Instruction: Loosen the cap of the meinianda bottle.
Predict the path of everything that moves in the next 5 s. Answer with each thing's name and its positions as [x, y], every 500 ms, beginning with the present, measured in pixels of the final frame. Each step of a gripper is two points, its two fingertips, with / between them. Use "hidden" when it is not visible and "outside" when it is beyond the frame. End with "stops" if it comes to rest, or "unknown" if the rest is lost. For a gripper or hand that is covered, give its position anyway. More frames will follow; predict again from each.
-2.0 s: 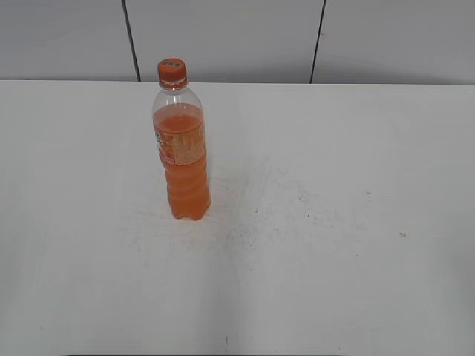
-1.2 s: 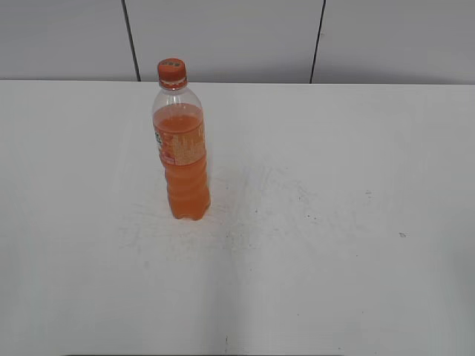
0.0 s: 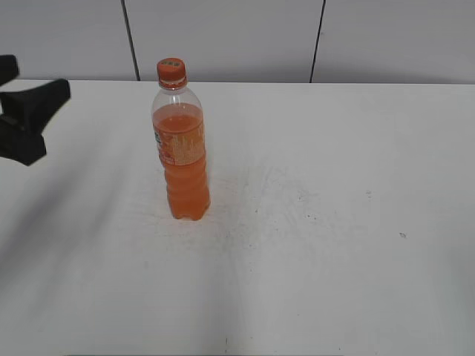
orange soda bottle: [182, 149] [182, 149] [182, 149] [182, 149] [183, 150] [190, 152] [213, 161] [237, 171] [242, 173] stops
orange bottle cap: [171, 70] [171, 70] [171, 70] [171, 71] [171, 72] [184, 74] [211, 86] [238, 99] [245, 102] stops
robot's left gripper: [16, 57]/[53, 74] [94, 119]/[114, 143] [133, 143]/[144, 177] [192, 150]/[196, 181] [208, 152]/[210, 174] [216, 154]/[218, 176] [266, 171]/[268, 197] [267, 176]/[269, 203] stops

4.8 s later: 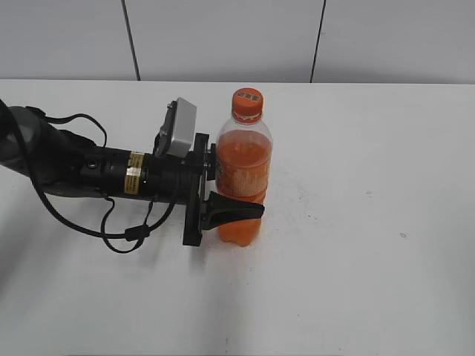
robot's right gripper: outside outside outside [375, 67]/[419, 81] [285, 65]/[331, 80] [211, 77]/[259, 86] [219, 86]/[265, 92] [226, 96]/[264, 100] [227, 99]/[262, 103] [231, 102]/[256, 105] [234, 109]/[253, 99]

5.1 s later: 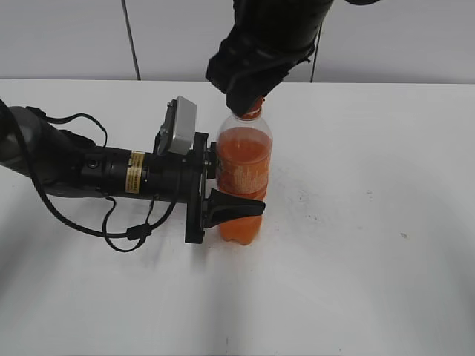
orange bottle cap: [247, 99] [246, 99] [246, 89] [267, 69] [366, 91] [456, 166] [462, 211] [449, 223] [438, 229] stops
robot's left gripper: [268, 176]/[271, 202] [268, 176]/[271, 203] [268, 177]/[271, 203] [268, 177]/[271, 203] [268, 176]/[271, 202] [268, 176]/[271, 202] [268, 176]/[271, 202] [268, 176]/[271, 202] [268, 176]/[271, 202] [268, 176]/[271, 202] [268, 166]/[273, 199]
robot's right gripper: [235, 110]/[251, 97] [241, 114]/[244, 94] [243, 113]/[241, 92] [247, 88]/[250, 67] [340, 79]/[358, 70] [447, 177]/[467, 178] [447, 217]/[466, 217] [433, 231]/[452, 231] [428, 229]/[451, 230] [417, 222]/[445, 226] [415, 185]/[443, 190]

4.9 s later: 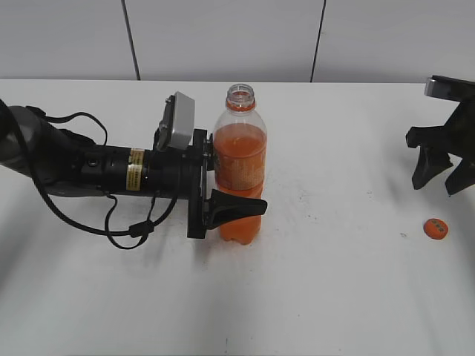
robot's left gripper: [268, 168]/[272, 200] [270, 140]/[276, 174] [273, 113]/[277, 150] [274, 72]/[278, 115] [266, 0]/[276, 41] outside [34, 54]/[80, 60] outside/[30, 128] outside outside outside
robot's right gripper: [415, 191]/[443, 196] [416, 184]/[444, 188] [417, 186]/[445, 191] [419, 183]/[448, 188] [431, 138]/[460, 143] [444, 100]/[474, 105] [446, 103]/outside [468, 107]/outside outside outside outside

